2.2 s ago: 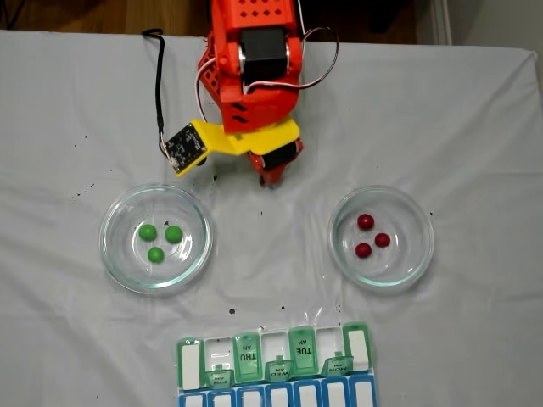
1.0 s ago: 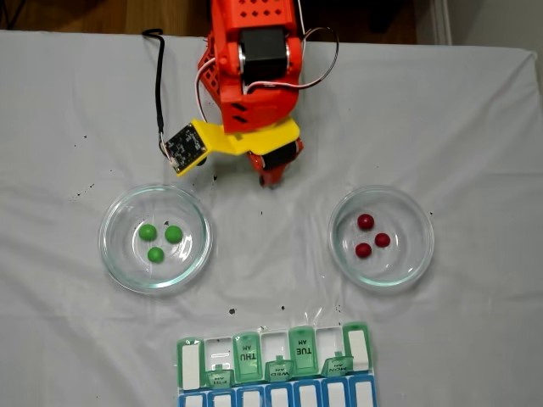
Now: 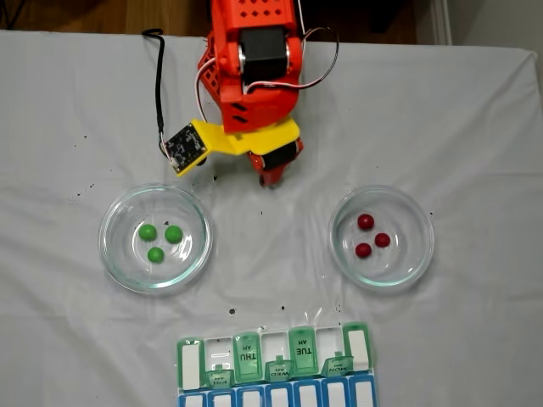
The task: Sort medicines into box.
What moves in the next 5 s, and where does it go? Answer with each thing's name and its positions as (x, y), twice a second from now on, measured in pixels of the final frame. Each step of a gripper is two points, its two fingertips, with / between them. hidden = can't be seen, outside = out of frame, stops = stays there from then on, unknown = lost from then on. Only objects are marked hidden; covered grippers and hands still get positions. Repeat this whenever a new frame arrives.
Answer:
gripper: (256, 176)/(256, 176) (262, 177)/(262, 177) (302, 197)/(302, 197) (384, 191)/(384, 191) (404, 223)/(404, 223) (391, 224)/(392, 224) (380, 230)/(391, 239) (376, 229)/(397, 246) (376, 229)/(408, 255) (378, 226)/(402, 245) (379, 230)/(403, 248)

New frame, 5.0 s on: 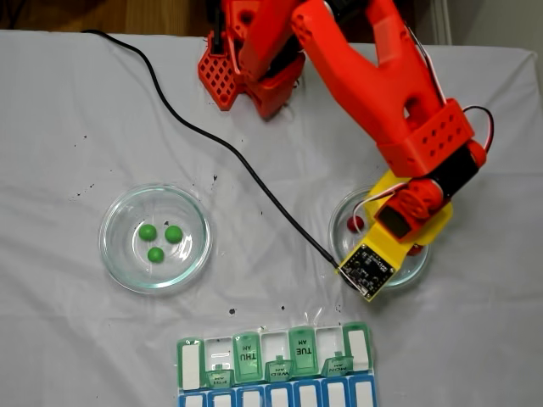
gripper: (379, 230)/(403, 248) (375, 229)/(397, 246) (378, 232)/(390, 241) (378, 232)/(395, 245) (375, 234)/(391, 247) (375, 234)/(391, 247) (374, 237)/(386, 248) (373, 237)/(380, 243) (382, 228)/(389, 235) (366, 280)/(372, 289) (331, 315)/(335, 325)

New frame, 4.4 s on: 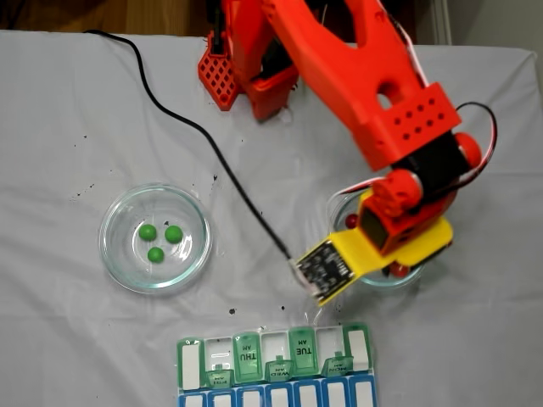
gripper: (377, 260)/(383, 268) (332, 311)/(336, 321) (334, 335)/(339, 345) (326, 343)/(330, 353) (321, 329)/(334, 362) (371, 260)/(371, 260) (368, 237)/(368, 237) (360, 240)/(385, 253) (352, 250)/(378, 266) (354, 254)/(362, 259) (359, 265)/(366, 272)

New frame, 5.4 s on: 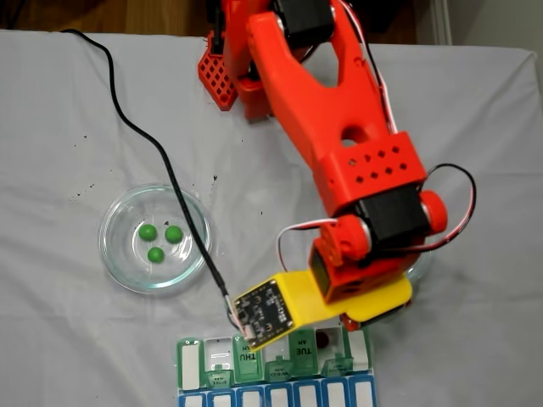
gripper: (341, 299)/(346, 309) (289, 323)/(292, 334) (286, 346)/(289, 357) (282, 351)/(286, 362) (277, 331)/(282, 341) (273, 347)/(278, 357) (268, 362)/(275, 371) (268, 370)/(275, 379) (262, 364)/(285, 392) (320, 301)/(321, 302) (355, 237)/(355, 237)

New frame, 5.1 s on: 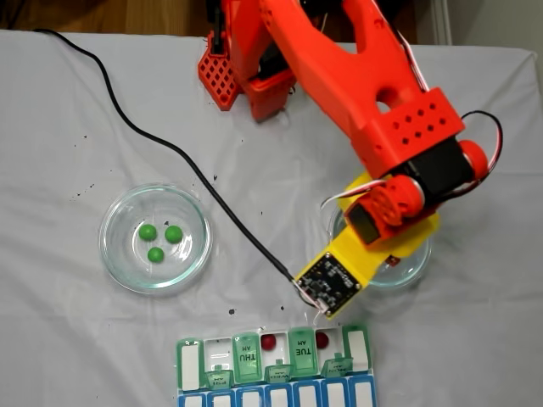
gripper: (354, 231)/(357, 233) (353, 215)/(377, 236) (346, 213)/(371, 233) (340, 211)/(364, 230) (336, 209)/(357, 227) (337, 209)/(344, 216) (338, 211)/(345, 220) (325, 249)/(331, 261) (223, 303)/(226, 314) (220, 337)/(223, 348) (202, 333)/(204, 344)

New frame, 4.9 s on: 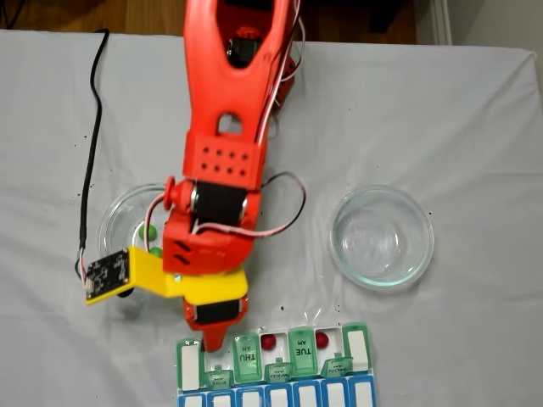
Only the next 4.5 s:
gripper: (207, 333)/(208, 343) (200, 339)/(201, 350) (207, 348)/(210, 359) (209, 346)/(211, 357) (207, 354)/(211, 367) (209, 343)/(216, 367) (183, 284)/(184, 284) (170, 237)/(170, 238) (171, 223)/(183, 251) (167, 228)/(179, 252)

